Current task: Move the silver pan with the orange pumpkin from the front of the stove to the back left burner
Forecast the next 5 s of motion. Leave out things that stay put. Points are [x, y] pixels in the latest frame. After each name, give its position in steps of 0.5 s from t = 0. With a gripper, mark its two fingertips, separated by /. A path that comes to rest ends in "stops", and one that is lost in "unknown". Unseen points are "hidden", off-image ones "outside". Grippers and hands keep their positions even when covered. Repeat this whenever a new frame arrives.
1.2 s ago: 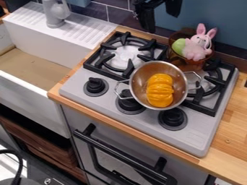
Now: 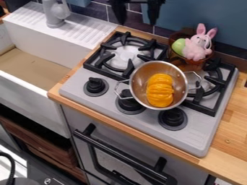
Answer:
silver pan: [159, 85] [159, 85] [159, 85] [159, 85] [159, 85] [159, 85] [160, 84] [166, 83] [160, 75] [149, 64] [139, 54]
orange pumpkin: [160, 90] [160, 90] [160, 90] [160, 90] [160, 90] [160, 90] [161, 89] [167, 88] [160, 80] [149, 69] [139, 59]
black robot gripper: [121, 24]/[152, 24] [134, 36]/[156, 44] [139, 47]/[158, 59] [137, 53]/[155, 65] [137, 58]/[155, 69] [141, 60]/[158, 72] [145, 66]/[155, 73] [150, 68]/[154, 71] [142, 60]/[146, 63] [132, 51]/[136, 54] [122, 42]/[126, 45]

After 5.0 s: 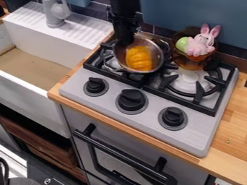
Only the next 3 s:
silver pan: [139, 54] [136, 44] [132, 39] [125, 39] stops
orange pumpkin: [139, 59] [137, 48] [134, 41] [127, 43] stops
black robot gripper: [122, 42]/[126, 45] [119, 35]/[123, 38] [113, 31]/[118, 34] [105, 30]/[111, 33] [103, 23]/[115, 27] [100, 20]/[118, 23] [100, 21]/[121, 24]

